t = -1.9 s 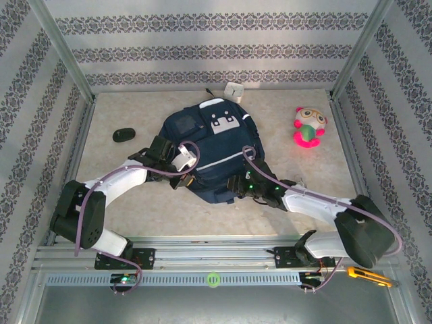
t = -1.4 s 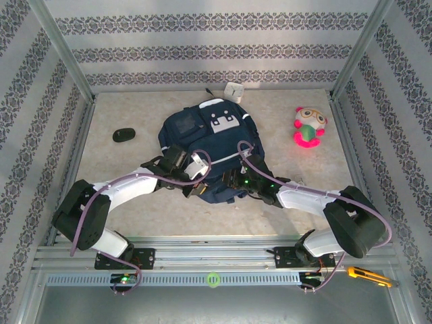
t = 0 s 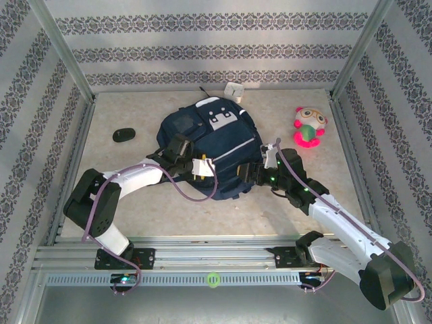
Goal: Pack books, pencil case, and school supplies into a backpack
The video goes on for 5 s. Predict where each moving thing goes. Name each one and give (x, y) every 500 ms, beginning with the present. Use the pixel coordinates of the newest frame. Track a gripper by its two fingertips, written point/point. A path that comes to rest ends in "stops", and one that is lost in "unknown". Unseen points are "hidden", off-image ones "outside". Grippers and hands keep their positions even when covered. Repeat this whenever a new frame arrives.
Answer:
navy blue backpack: (211, 146) (213, 146) (215, 145) (216, 145) (216, 144) (213, 146) (209, 148) (205, 151) (209, 151) (219, 149) (225, 149)
left gripper: (204, 179)/(205, 156) (208, 172)/(208, 157) (212, 166)/(211, 159) (213, 163)/(212, 159) (213, 162)/(212, 159) (206, 164)/(205, 160) (192, 166)/(191, 162) (179, 167)/(178, 163) (179, 164)/(178, 159) (188, 158)/(187, 152) (197, 158)/(197, 151)
right gripper: (238, 173)/(238, 169) (229, 174)/(229, 169) (220, 174)/(220, 170) (217, 172)/(217, 168) (226, 170)/(227, 166) (232, 172)/(232, 168) (233, 176)/(233, 172) (233, 180)/(233, 176) (231, 183)/(231, 179) (227, 186)/(227, 182) (224, 187)/(224, 183)

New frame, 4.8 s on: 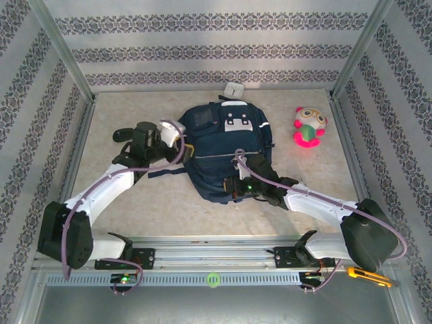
navy blue backpack: (225, 148) (225, 149) (224, 149) (224, 149) (221, 151) (218, 153) (213, 156) (207, 162) stops
left gripper: (193, 155)/(193, 147) (203, 164)/(203, 158) (212, 174)/(212, 169) (221, 182)/(221, 176) (224, 184)/(223, 171) (228, 186)/(226, 166) (223, 181)/(222, 172) (216, 185)/(214, 169) (223, 193)/(219, 164) (219, 187)/(217, 173) (212, 187)/(210, 169)
right gripper: (224, 188)/(224, 184) (225, 186)/(225, 182) (225, 185)/(225, 181) (227, 184)/(227, 180) (235, 184)/(235, 180) (243, 183)/(243, 179) (244, 180)/(244, 176) (242, 175)/(242, 171) (242, 173)/(242, 169) (242, 167)/(242, 163) (246, 160)/(246, 156)

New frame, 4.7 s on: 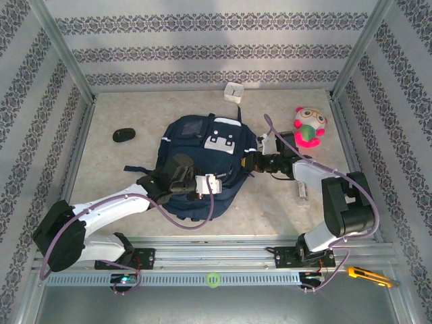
left gripper: (217, 185)/(217, 177) (208, 189)/(205, 164) (200, 192)/(200, 162) (197, 194)/(197, 163) (195, 192)/(195, 167) (196, 182)/(195, 172) (194, 174)/(193, 170) (190, 168)/(188, 165) stops
right gripper: (242, 164)/(242, 160) (248, 158)/(248, 154) (238, 173)/(241, 165) (230, 184)/(233, 173) (225, 191)/(228, 179) (217, 196)/(220, 180) (213, 195)/(217, 176) (213, 190)/(219, 171) (231, 174)/(237, 156) (226, 175)/(229, 159) (224, 170)/(226, 158)

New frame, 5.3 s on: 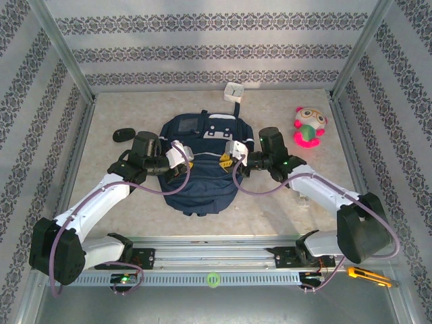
left gripper: (192, 166)/(191, 163) (201, 165)/(194, 139) (213, 172)/(211, 154) (210, 170)/(209, 165) (204, 169)/(203, 166) (203, 169)/(203, 166) (203, 169)/(203, 166) (204, 168)/(204, 165) (209, 167)/(208, 163) (213, 166)/(212, 163) (215, 168)/(214, 165)
right gripper: (220, 165)/(221, 159) (220, 165)/(221, 161) (220, 165)/(221, 161) (226, 162)/(227, 152) (234, 159)/(237, 149) (226, 163)/(227, 153) (227, 169)/(228, 159) (224, 164)/(226, 159) (221, 168)/(223, 163) (220, 168)/(222, 164) (225, 161)/(226, 157)

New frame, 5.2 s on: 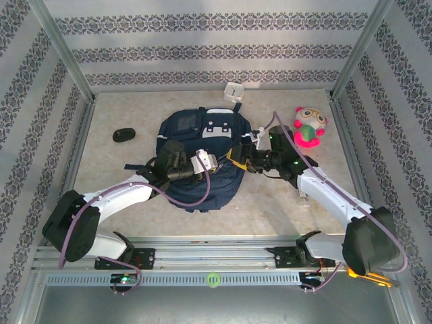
left gripper: (216, 169)/(215, 166) (216, 170)/(215, 166) (217, 171)/(215, 165) (214, 174)/(213, 165) (207, 176)/(207, 171) (214, 180)/(214, 175) (219, 178)/(219, 174) (220, 177)/(220, 173) (220, 177)/(220, 173) (220, 176)/(220, 172) (216, 177)/(216, 174)
right gripper: (227, 158)/(228, 154) (225, 155)/(226, 151) (224, 155)/(225, 151) (223, 159)/(223, 155) stops

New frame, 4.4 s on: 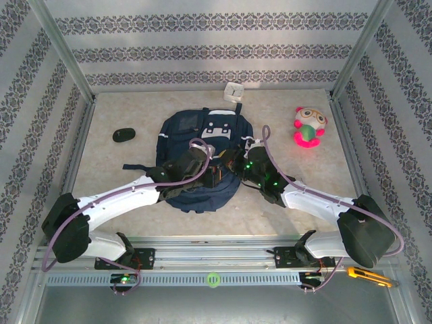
navy blue backpack: (204, 159) (204, 159) (204, 160) (206, 161) (209, 162) (212, 163) (214, 164) (216, 164) (219, 165) (222, 166) (223, 167)
left gripper: (221, 176)/(221, 172) (217, 177)/(217, 173) (213, 178)/(213, 175) (206, 179)/(206, 175) (199, 181)/(199, 178) (199, 183)/(199, 180) (203, 184)/(203, 181) (201, 183)/(201, 180) (190, 175)/(190, 171) (190, 168)/(190, 165) (188, 166)/(179, 147)
right gripper: (219, 157)/(220, 154) (219, 158)/(221, 154) (220, 158)/(222, 154) (223, 157)/(224, 154) (232, 155)/(234, 151) (228, 165)/(231, 155) (214, 180)/(218, 162) (209, 177)/(210, 166) (216, 172)/(216, 168) stops

